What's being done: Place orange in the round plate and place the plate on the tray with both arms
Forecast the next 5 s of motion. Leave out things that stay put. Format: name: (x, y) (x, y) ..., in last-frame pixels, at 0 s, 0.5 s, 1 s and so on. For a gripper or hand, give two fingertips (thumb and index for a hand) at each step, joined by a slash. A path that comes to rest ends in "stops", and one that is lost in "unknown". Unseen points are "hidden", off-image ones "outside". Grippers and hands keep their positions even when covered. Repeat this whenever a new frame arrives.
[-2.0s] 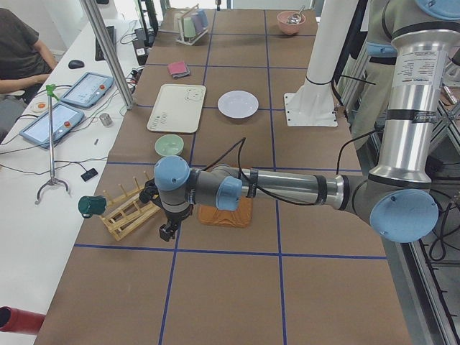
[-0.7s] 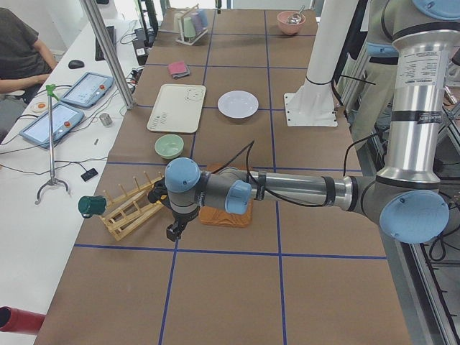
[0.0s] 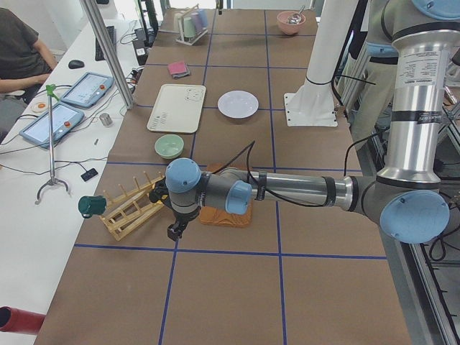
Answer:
orange: hidden (215, 191) (215, 191) (215, 191) (215, 191) (215, 191) (215, 191) (215, 191) (216, 171) (218, 143) (220, 115)
robot's left gripper: (179, 236)/(196, 215) (182, 219)/(197, 199) (193, 192)/(205, 176) (203, 186)/(215, 172) (208, 192)/(220, 178) (209, 196)/(220, 182) (208, 198)/(219, 184) (209, 198)/(220, 184) (208, 187)/(217, 176) (205, 153)/(212, 141) (214, 118)/(218, 107)
robot's right gripper: (220, 12)/(217, 7) (220, 17)/(217, 12) (220, 19)/(216, 13) (221, 21)/(217, 15) (222, 22)/(217, 16) (222, 22)/(217, 16) (222, 22)/(217, 17) (222, 23)/(218, 17) (222, 23)/(217, 17) (221, 24)/(216, 19) (220, 28)/(215, 23)

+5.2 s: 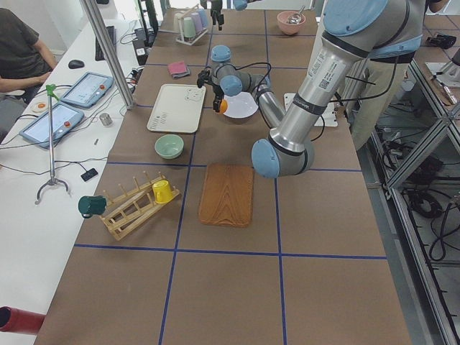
orange: (221, 106) (232, 97) (236, 99) (238, 103) (239, 105) (239, 105) (239, 105) hidden hidden hidden hidden
seated person's hand: outside outside outside outside outside outside (64, 52)/(71, 56) (69, 55)/(76, 59) (74, 59)/(81, 63) stops
robot's left gripper: (218, 111)/(222, 101) (230, 102)/(233, 93) (234, 105)/(237, 97) (237, 108)/(240, 101) (237, 108)/(241, 99) (232, 104)/(237, 93) (218, 106)/(223, 93) (201, 125)/(207, 111) (192, 142)/(200, 128) (190, 146)/(198, 131) (190, 146)/(198, 132)
robot's right gripper: (220, 29)/(215, 24) (220, 31)/(215, 26) (221, 31)/(215, 26) (221, 31)/(215, 26) (221, 32)/(215, 27) (220, 38)/(214, 33) (220, 53)/(216, 49) (224, 67)/(225, 65) (234, 75)/(236, 77) (247, 69)/(248, 76) (248, 80)/(250, 84)

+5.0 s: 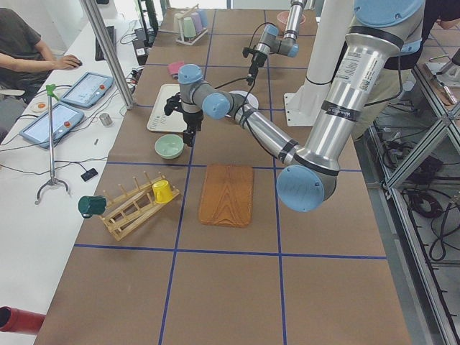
white round plate: (238, 104) (238, 104) (238, 104) (238, 104) (237, 106) (234, 103) (230, 98) (226, 92) (210, 94) (194, 97) (181, 99)
robot's right gripper: (248, 80)/(250, 84) (246, 86)/(249, 89) (245, 89)/(248, 92) (243, 92)/(246, 95) (243, 94)/(244, 95) (242, 93)/(242, 93) (239, 88)/(240, 89) (235, 83)/(235, 84) (216, 84)/(216, 84) (195, 86)/(195, 86) (189, 89)/(189, 89)

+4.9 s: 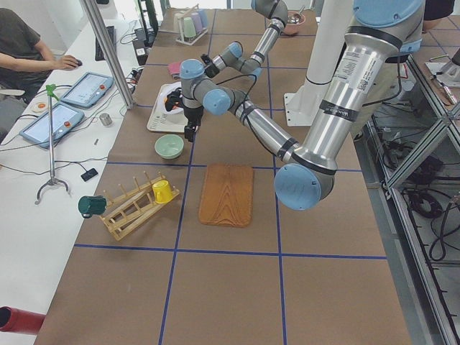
robot's left gripper: (191, 141)/(198, 127) (191, 141)/(198, 126) (190, 139)/(198, 125) (191, 137)/(198, 122) (191, 136)/(198, 122) (191, 140)/(200, 126) (187, 147)/(200, 135) (181, 163)/(197, 152) (180, 176)/(197, 164) (179, 195)/(197, 182) (176, 214)/(194, 198)
robot's right gripper: (189, 88)/(190, 89) (190, 91)/(190, 92) (190, 90)/(193, 93) (201, 82)/(208, 90) (216, 87)/(218, 89) (209, 78)/(207, 77) (208, 67)/(203, 62) (209, 56)/(203, 51) (212, 44)/(205, 38) (212, 33)/(205, 27) (226, 20)/(219, 14)

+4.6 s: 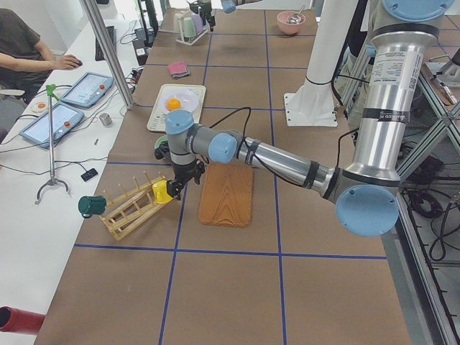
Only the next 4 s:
robot's left gripper: (179, 199)/(196, 185) (176, 218)/(194, 201) (178, 225)/(194, 206) stops
robot's right gripper: (213, 29)/(206, 24) (228, 19)/(222, 13) (232, 17)/(226, 11) (231, 16)/(225, 10) (230, 14)/(225, 9) (229, 13)/(223, 7) stops

